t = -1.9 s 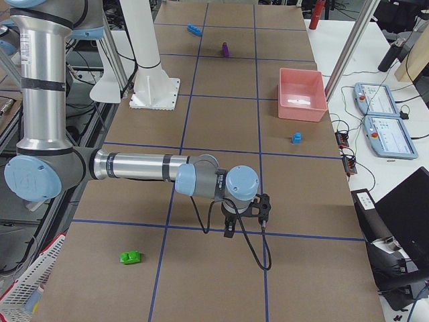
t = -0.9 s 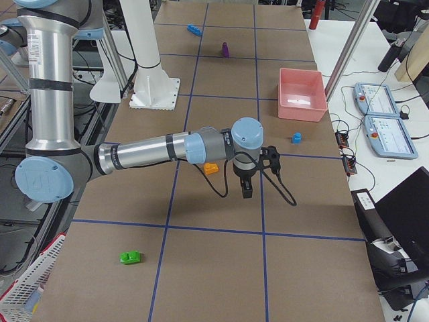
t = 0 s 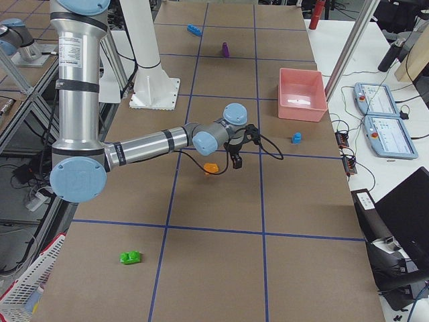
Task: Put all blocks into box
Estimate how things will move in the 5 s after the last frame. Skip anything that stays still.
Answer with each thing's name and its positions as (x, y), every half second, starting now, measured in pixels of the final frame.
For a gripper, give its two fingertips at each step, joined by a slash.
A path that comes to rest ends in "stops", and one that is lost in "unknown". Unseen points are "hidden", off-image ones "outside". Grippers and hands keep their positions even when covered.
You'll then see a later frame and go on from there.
orange block: (211, 168) (211, 168) (211, 168) (217, 164) (224, 159) (241, 142) (260, 121) (268, 114) (280, 104) (290, 94) (294, 85)
robot's left gripper: outside outside outside outside outside/(243, 2) (242, 14)/(237, 18) (236, 29)/(228, 33) (235, 39)/(225, 43) (233, 45)/(223, 49) (231, 47)/(221, 51) (231, 48)/(221, 52)
robot's right gripper: (228, 151)/(235, 167) (215, 154)/(222, 169) (206, 159)/(213, 174) (205, 166)/(209, 174) (214, 159)/(217, 165) (235, 141)/(238, 147) (251, 120)/(254, 126) (260, 112)/(262, 118) (273, 102)/(275, 109) (285, 92)/(287, 98) (290, 82)/(292, 88)

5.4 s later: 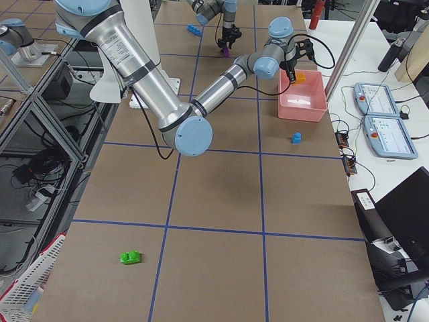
orange block: (298, 78) (302, 74) (303, 79) (302, 85) (301, 90) (296, 101) hidden hidden hidden hidden hidden
purple block: (225, 50) (225, 50) (229, 43) (234, 35) (237, 32) (243, 29) (258, 37) (273, 46) (289, 55) (299, 63) (304, 74)
robot's left gripper: (230, 49)/(221, 53) (224, 50)/(221, 52) (225, 46)/(222, 47) (233, 36)/(231, 37) (236, 34)/(234, 35) (241, 32)/(239, 32) (250, 32)/(249, 32) (267, 40)/(267, 40) (286, 57)/(288, 58) (298, 70)/(300, 71) (300, 71)/(304, 74)
robot's right gripper: (291, 77)/(293, 83) (295, 73)/(296, 78) (299, 74)/(301, 79) (296, 84)/(298, 89) (297, 84)/(299, 89) (293, 74)/(295, 86) (285, 89)/(289, 101) (285, 105)/(292, 117) (291, 116)/(299, 129) (297, 123)/(305, 135) (297, 126)/(306, 138)

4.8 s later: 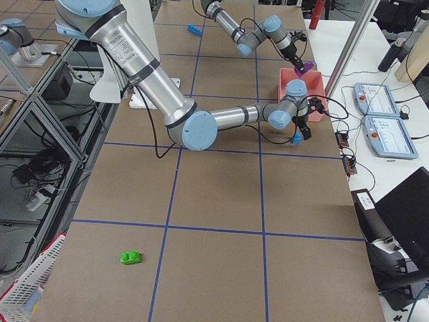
purple block: (304, 68) (304, 85) (304, 96) stops
small blue block: (296, 138) (296, 138) (296, 138) (297, 136) (302, 124) (307, 111) (312, 98) (308, 91) (304, 84) (301, 96) (299, 104)
robot's left gripper: (301, 72)/(303, 73) (299, 69)/(305, 73) (300, 62)/(306, 67) (287, 47)/(291, 53) (269, 32)/(270, 39) (248, 24)/(247, 31) (237, 19)/(233, 27) (231, 15)/(224, 23) (225, 13)/(217, 20) (214, 15)/(207, 20) (207, 12)/(200, 17)
robot's right gripper: (298, 126)/(306, 139) (295, 126)/(303, 137) (294, 130)/(302, 141) (295, 133)/(302, 143) (298, 136)/(301, 141) (305, 123)/(308, 128) (312, 96)/(315, 101) (306, 82)/(309, 86) (306, 82)/(308, 86) (308, 72)/(311, 81) (306, 58)/(310, 71)

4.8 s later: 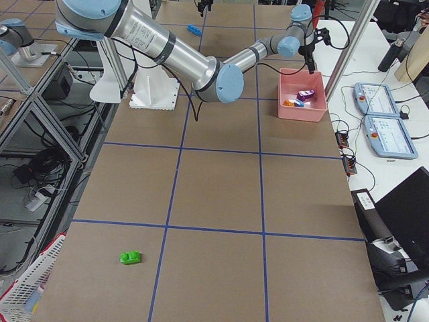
robot's left gripper: (208, 13)/(201, 18) (205, 12)/(199, 17) (202, 15)/(195, 19) (199, 21)/(192, 24) (199, 24)/(192, 27) (199, 26)/(191, 30) (198, 30)/(192, 33) (196, 32)/(193, 33) (193, 27)/(190, 28) (191, 29)/(189, 29) (198, 36)/(197, 35)
robot's right gripper: (307, 61)/(312, 74) (303, 60)/(307, 73) (300, 67)/(304, 81) (296, 73)/(299, 87) (287, 78)/(290, 93) (279, 80)/(282, 95) (273, 85)/(276, 100) (269, 97)/(273, 113) (267, 116)/(272, 131) (261, 131)/(267, 147) (240, 166)/(246, 184)

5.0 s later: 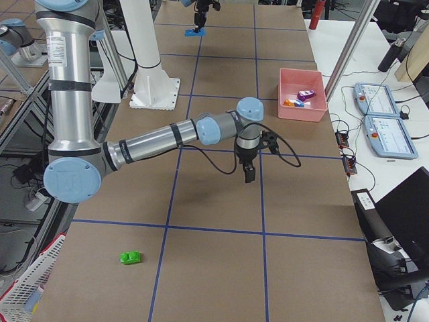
long blue block: (194, 32) (204, 35) (214, 39) (220, 41) (224, 43) (227, 45) (237, 51) (249, 57) (270, 63) (291, 69) (297, 78)
green block: (130, 257) (130, 257) (130, 257) (130, 257) (130, 257) (130, 257) (127, 254) (128, 250) (150, 242) (173, 233) (197, 225)
robot's left gripper: (198, 36)/(196, 35) (210, 40)/(208, 39) (219, 41)/(217, 40) (224, 44)/(223, 43) (228, 46)/(226, 45) (231, 47)/(229, 47) (237, 51)/(236, 51) (251, 59)/(251, 58) (276, 68)/(276, 69) (297, 69)/(300, 69) (299, 71)/(302, 72)
robot's right gripper: (242, 165)/(248, 182) (204, 202)/(207, 222) (168, 227)/(170, 249) (149, 236)/(148, 258) (139, 245)/(137, 268) (135, 247)/(132, 271) (129, 256)/(128, 266) (125, 244)/(124, 253) (141, 236)/(140, 245) (171, 232)/(170, 241) (196, 224)/(196, 233)

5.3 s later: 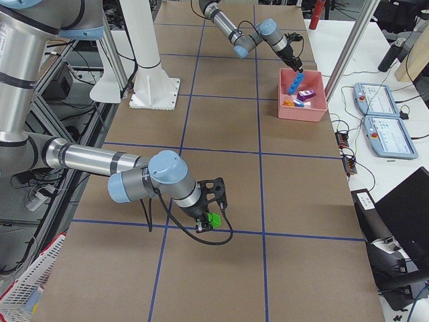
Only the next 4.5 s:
green block: (211, 221) (243, 190) (275, 160) (294, 123) (302, 99) (306, 86) (300, 88) (293, 92) (286, 97) (286, 97)
robot's left gripper: (297, 72)/(301, 73) (292, 69)/(301, 70) (284, 62)/(293, 64) (279, 46)/(286, 51) (279, 36)/(285, 42) (276, 29)/(279, 36) (272, 22)/(274, 31) (269, 21)/(270, 30) (267, 17)/(268, 26) (262, 8)/(261, 16)
robot's right gripper: (209, 219)/(210, 228) (236, 203)/(238, 212) (275, 162)/(279, 170) (298, 119)/(303, 125) (301, 87)/(304, 93) (307, 83)/(309, 88) (304, 82)/(306, 86) (301, 79)/(304, 85) (298, 64)/(302, 76) (291, 60)/(297, 69)

